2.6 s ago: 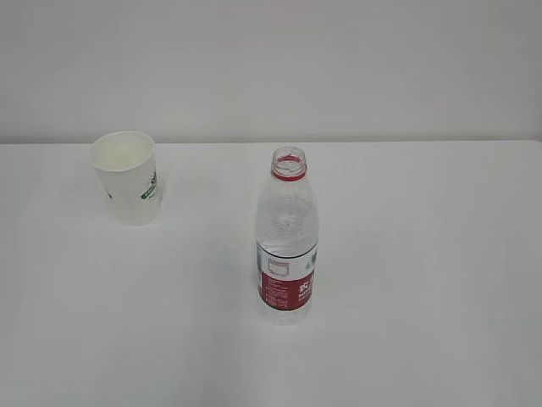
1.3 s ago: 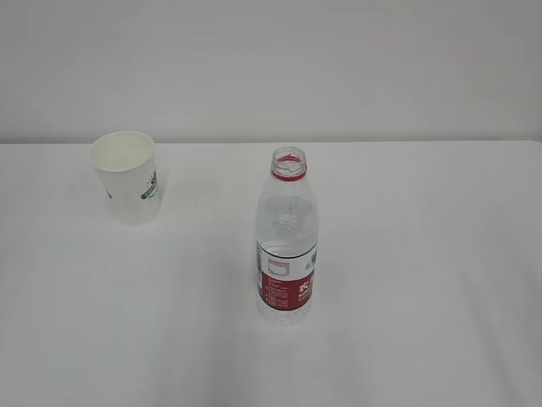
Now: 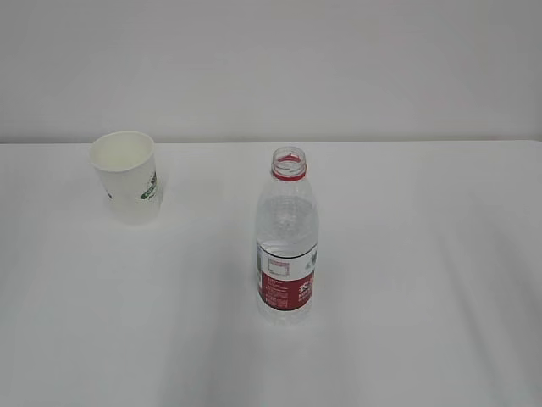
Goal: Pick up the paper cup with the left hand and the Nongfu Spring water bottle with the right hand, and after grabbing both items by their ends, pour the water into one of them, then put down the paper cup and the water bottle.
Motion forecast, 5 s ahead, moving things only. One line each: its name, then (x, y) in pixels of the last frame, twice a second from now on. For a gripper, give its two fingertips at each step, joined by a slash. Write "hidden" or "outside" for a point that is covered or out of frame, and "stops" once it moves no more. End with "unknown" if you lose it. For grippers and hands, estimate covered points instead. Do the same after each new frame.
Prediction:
robot's left gripper: outside outside outside outside outside outside outside/(26, 265) (9, 292)/(48, 301) (12, 268)/(51, 277) stops
robot's right gripper: outside outside outside outside (512, 111)/outside (493, 154)/outside (478, 202)/(531, 185) (465, 253)/(513, 236) (451, 284)/(496, 265) (410, 304)/(446, 268) (388, 312)/(418, 267)

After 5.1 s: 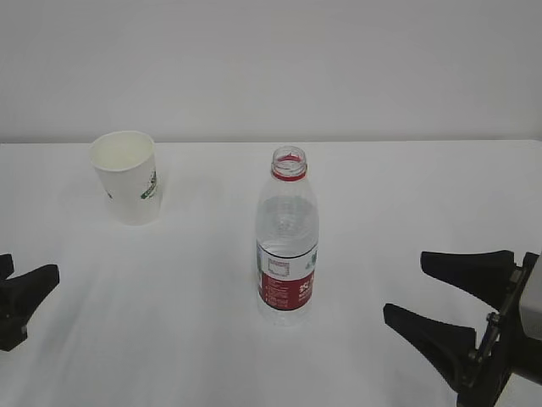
clear water bottle with red label: (287, 238) (287, 238) (287, 238) (287, 238) (287, 238) (287, 238) (285, 235) (285, 235) (278, 236) (265, 238) (257, 239)
robot's left gripper: (14, 265)/(50, 273) (29, 261)/(74, 279) (30, 260)/(78, 280) (36, 259)/(81, 281) (37, 260)/(80, 280) (38, 260)/(79, 280) (33, 259)/(75, 277) stops
robot's right gripper: (388, 312)/(418, 267) (387, 308)/(421, 265) (380, 316)/(413, 272) (360, 312)/(388, 269) (346, 287)/(372, 244) (308, 279)/(330, 234) (297, 270)/(319, 225) (285, 287)/(304, 242) (261, 286)/(279, 243) (230, 284)/(247, 246) (230, 280)/(245, 248)

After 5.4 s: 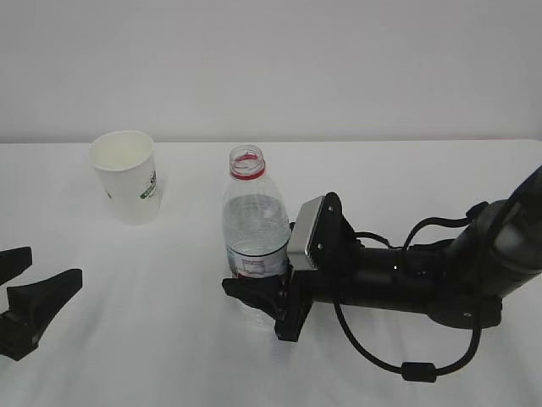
clear water bottle with red label: (256, 238) (256, 218) (263, 202) (295, 204) (337, 209) (403, 223) (432, 223) (462, 206) (492, 189) stops
robot's left gripper: (33, 258)/(74, 276) (34, 262)/(75, 279) (34, 262)/(75, 279) (34, 262)/(75, 279) (35, 263)/(75, 280) (40, 264)/(79, 283) (40, 264)/(79, 283) (40, 264)/(79, 283) (40, 264)/(79, 283) (36, 262)/(77, 280) (31, 220)/(76, 231)
robot's right gripper: (230, 280)/(244, 247) (230, 264)/(245, 233) (228, 239)/(244, 206) (255, 251)/(272, 218) (296, 249)/(316, 217) (363, 264)/(392, 238) (382, 262)/(413, 238) (400, 241)/(434, 223) (441, 222)/(479, 208) (443, 221)/(481, 209) (438, 222)/(476, 210)

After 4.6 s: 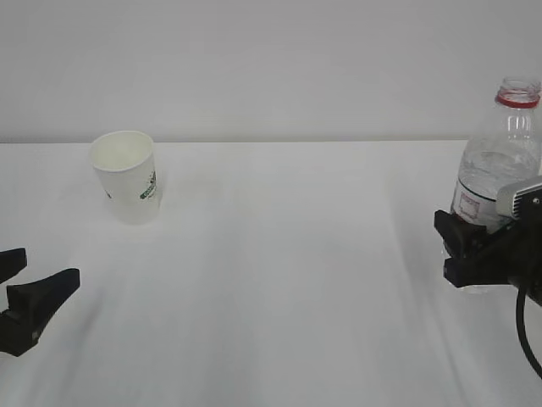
white paper cup: (126, 177) (126, 177) (126, 177) (126, 177) (126, 177) (126, 177) (126, 176) (130, 174) (131, 170) (133, 170) (126, 165)
robot's left gripper: (28, 259)/(72, 276) (45, 211)/(88, 222) (74, 206)/(112, 218) (86, 211)/(122, 223) (84, 207)/(126, 218) (90, 199)/(130, 209) (100, 195)/(139, 205) (122, 193)/(159, 204) (123, 177)/(160, 187) (127, 177)/(157, 185) (121, 170)/(152, 179)

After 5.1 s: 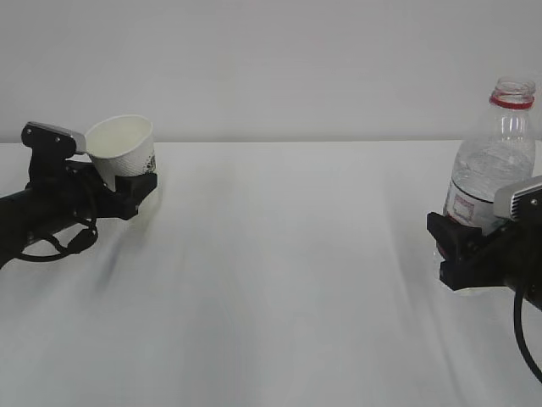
white paper cup: (124, 164) (100, 177) (76, 198) (53, 198) (63, 211) (81, 220) (97, 229) (131, 246) (170, 256) (207, 261) (238, 265)
clear water bottle with red label: (489, 188) (484, 190) (480, 192) (477, 205) (481, 220) (478, 222) (477, 222) (476, 223) (475, 224) stops
robot's left gripper: (119, 170)/(151, 179) (98, 183)/(132, 191) (76, 208)/(113, 217) (53, 207)/(93, 218) (68, 219)/(104, 236) (91, 225)/(122, 247) (111, 231)/(137, 259) (134, 240)/(157, 273) (184, 250)/(203, 292) (224, 287)/(240, 334) (244, 264)/(258, 311)
robot's right gripper: (433, 223)/(470, 212) (430, 225)/(466, 212) (426, 226)/(461, 213) (423, 238)/(458, 225) (427, 256)/(462, 243) (424, 257)/(458, 244) (423, 258)/(458, 244) (422, 258)/(456, 244) (420, 260)/(454, 245) stops

